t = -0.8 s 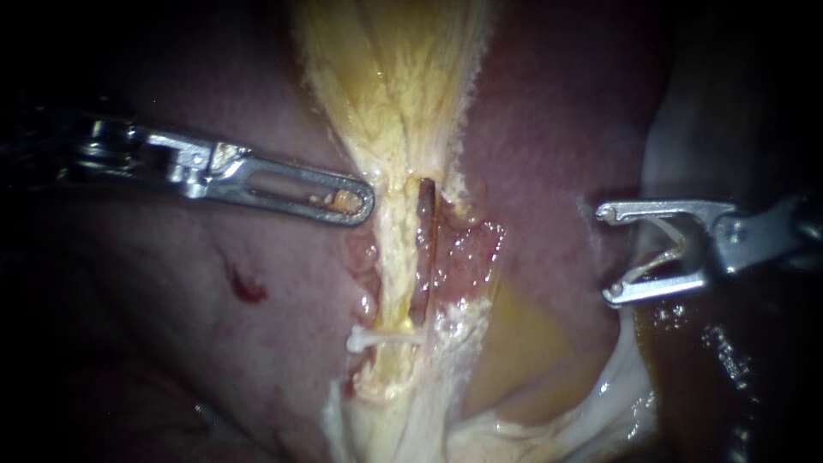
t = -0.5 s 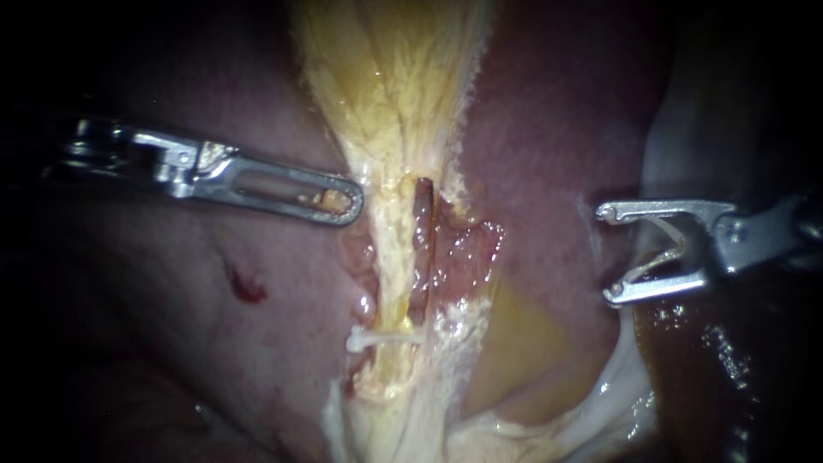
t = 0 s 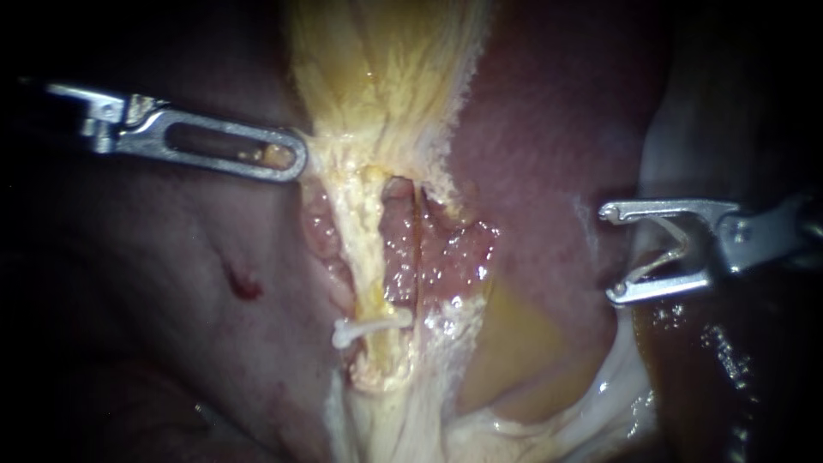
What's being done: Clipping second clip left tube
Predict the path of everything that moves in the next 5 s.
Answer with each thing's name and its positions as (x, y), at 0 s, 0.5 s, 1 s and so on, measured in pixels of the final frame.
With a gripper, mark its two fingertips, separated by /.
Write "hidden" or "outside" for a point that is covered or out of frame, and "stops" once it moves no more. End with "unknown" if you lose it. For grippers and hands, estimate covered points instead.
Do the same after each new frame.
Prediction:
white surgical clip: (648, 248) (611, 265) (569, 280) (510, 293) (466, 305) (444, 308) (436, 304) (426, 307) (417, 309) (395, 320) (367, 331)
left gripper: (307, 156)/(306, 162) (306, 161)/(305, 167) (306, 165)/(304, 172) (310, 168)/(308, 175) (311, 170)/(310, 176) stops
right gripper: (601, 211)/(608, 298) (562, 227)/(570, 315) (520, 243)/(527, 331) (465, 258)/(470, 343) (421, 272)/(425, 353) (398, 278)/(403, 352) (393, 275)/(396, 345) (385, 278)/(388, 347) (377, 281)/(380, 349) (355, 291)/(359, 363) (318, 302)/(329, 375)

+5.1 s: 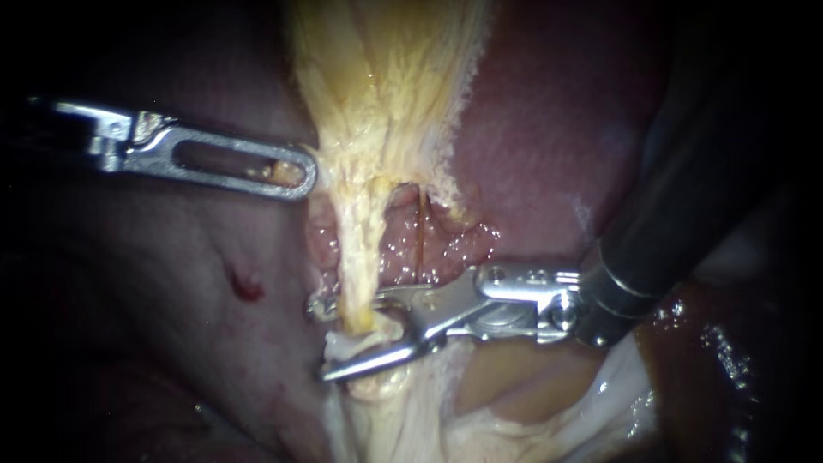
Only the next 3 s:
white surgical clip: (361, 333) (358, 341) (348, 386) (352, 395) (349, 390) (342, 385) (343, 385)
white surgical clip: (363, 341) (360, 346) (352, 377) (354, 382) stops
yellow gallbladder with duct: (383, 132) (382, 134) (379, 147) stops
right gripper: (310, 304)/(323, 376) (304, 311)/(318, 383) (296, 359)/(315, 436) (298, 367)/(318, 442) (297, 373)/(312, 425) (293, 385)/(298, 403) (294, 387)/(298, 403)

